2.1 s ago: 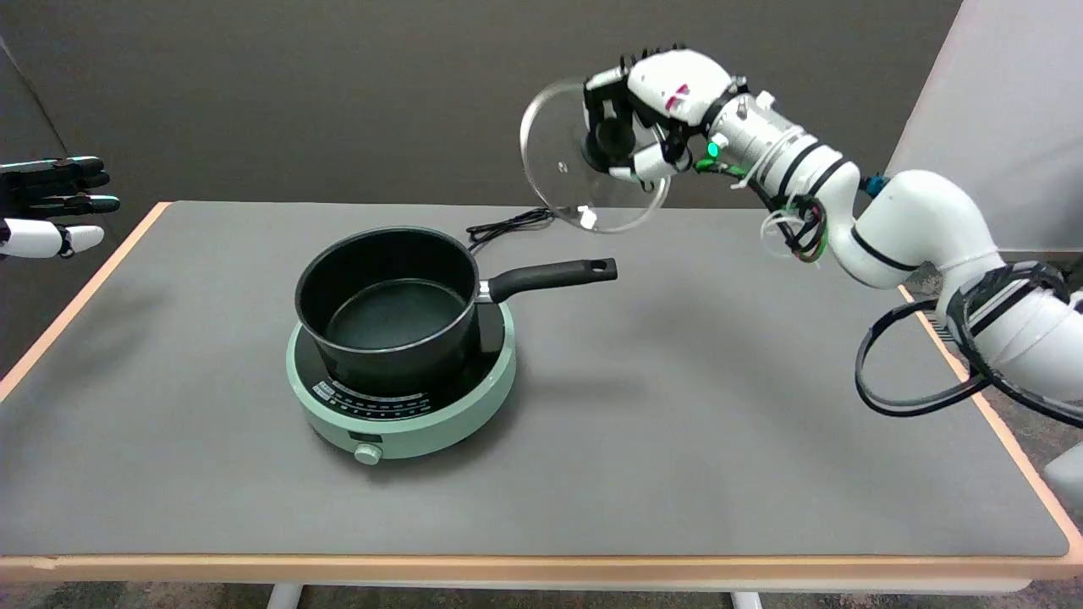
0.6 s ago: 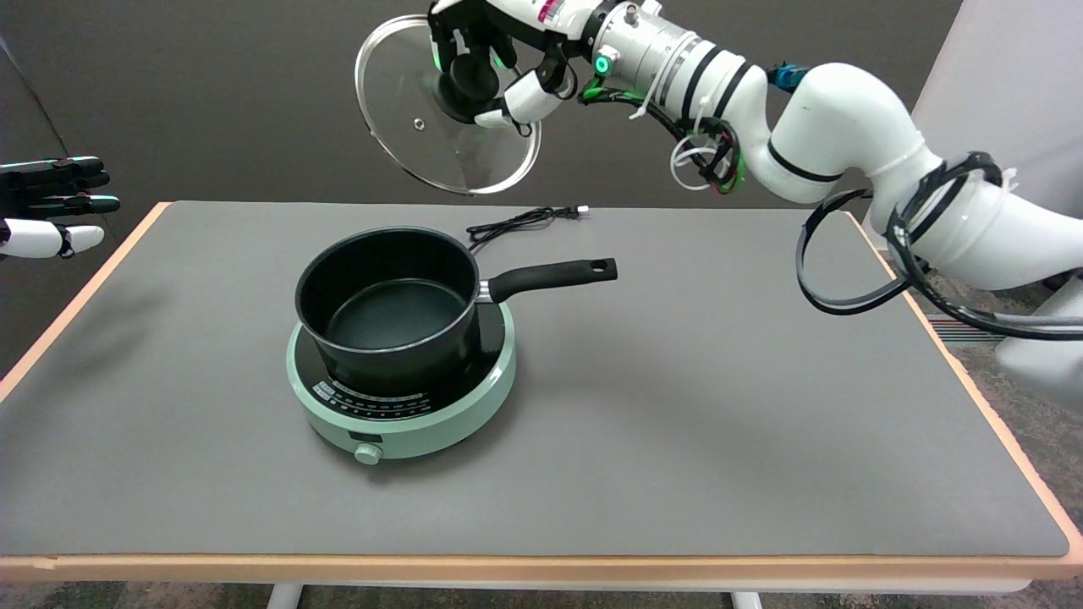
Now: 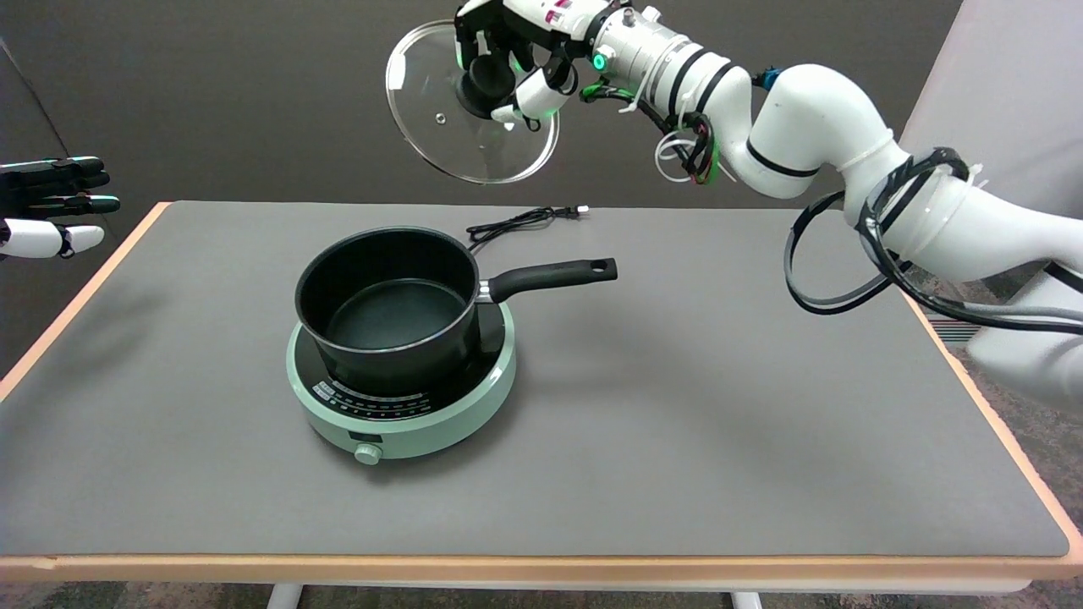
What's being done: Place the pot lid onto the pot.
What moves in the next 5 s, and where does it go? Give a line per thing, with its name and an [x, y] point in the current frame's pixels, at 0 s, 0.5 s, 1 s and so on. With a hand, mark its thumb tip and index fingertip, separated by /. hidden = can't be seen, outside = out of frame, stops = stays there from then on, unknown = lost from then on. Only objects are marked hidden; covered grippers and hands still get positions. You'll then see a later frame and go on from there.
glass pot lid with black knob: [472, 102] [487, 96] [496, 91] [509, 76] [539, 61] [557, 52] [574, 58] [576, 76] [528, 89] [473, 102] [433, 120]
right robot hand: [496, 115]/[464, 68] [508, 112]/[477, 64] [516, 105]/[486, 59] [526, 90]/[503, 42] [552, 74]/[531, 24] [568, 67]/[549, 18] [582, 71]/[567, 22] [583, 89]/[567, 42] [539, 103]/[515, 55] [490, 118]/[458, 70] [455, 137]/[416, 91]

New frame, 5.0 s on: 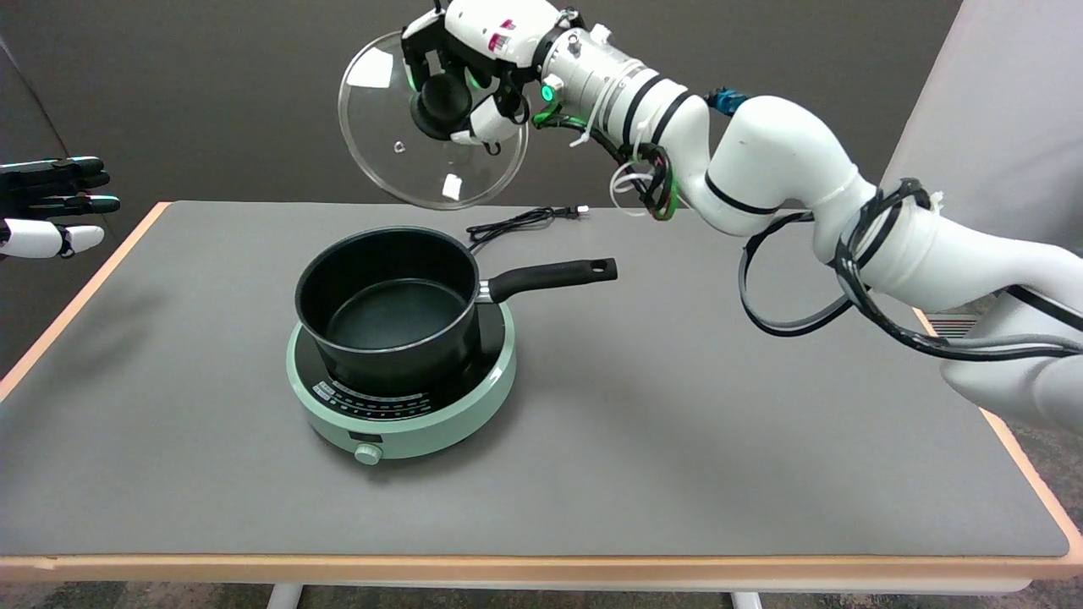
glass pot lid with black knob: [433, 120] [462, 95] [492, 71] [491, 75] [484, 86] [464, 106] [442, 129] [426, 199] [420, 257] [405, 270] [390, 283]
right robot hand: [455, 137]/[416, 91] [480, 110]/[448, 65] [504, 83]/[479, 39] [503, 85]/[482, 41] [494, 95]/[477, 51] [478, 113]/[457, 69] [460, 134]/[435, 90] [446, 197]/[409, 158] [440, 250]/[394, 210] [422, 262]/[376, 224] [405, 274]/[358, 238]

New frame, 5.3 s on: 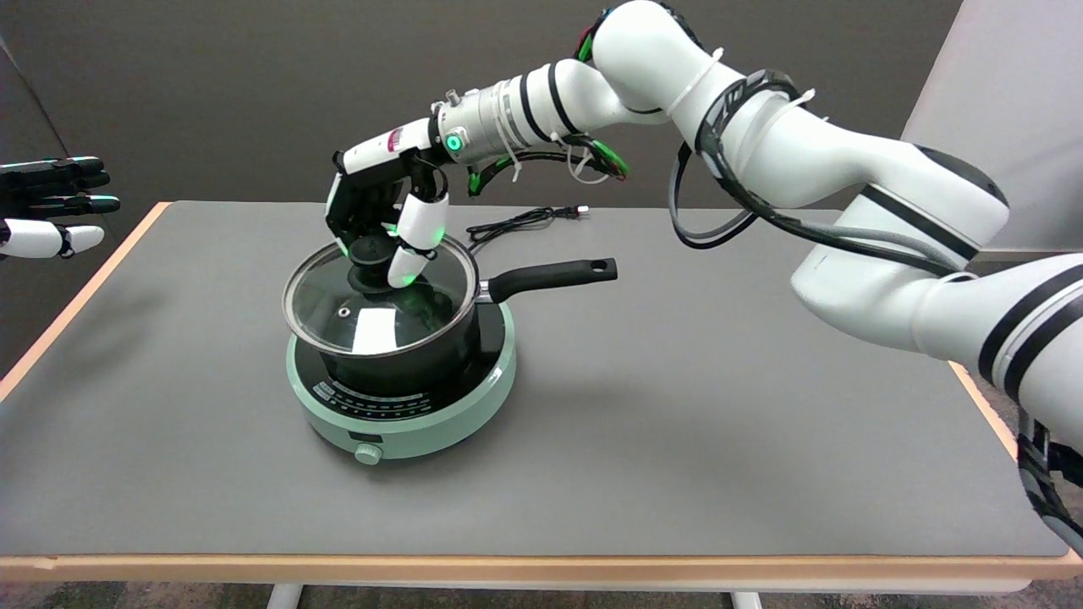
right robot hand: [394, 281]/[347, 247] [389, 269]/[336, 249] [391, 263]/[335, 249] [402, 261]/[347, 247] [414, 253]/[359, 247] [414, 251]/[360, 246] [404, 255]/[351, 246] [396, 261]/[341, 237] [398, 265]/[336, 222] [394, 266]/[324, 206] [378, 256]/[293, 186]

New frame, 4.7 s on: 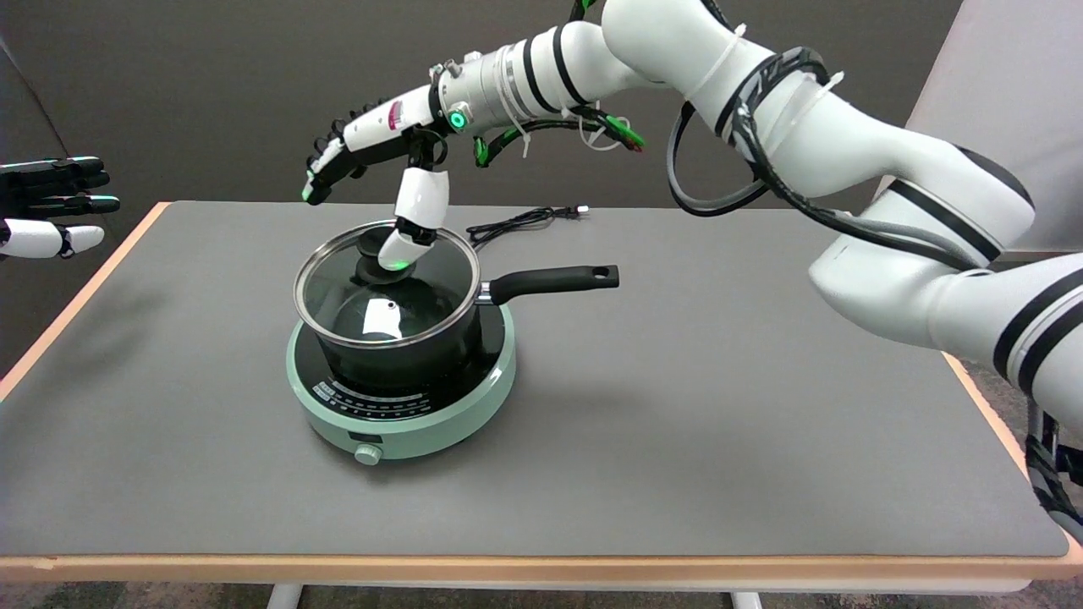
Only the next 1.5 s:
right robot hand: [384, 264]/[310, 200] [377, 247]/[288, 172] [393, 216]/[303, 131] [422, 178]/[338, 88]

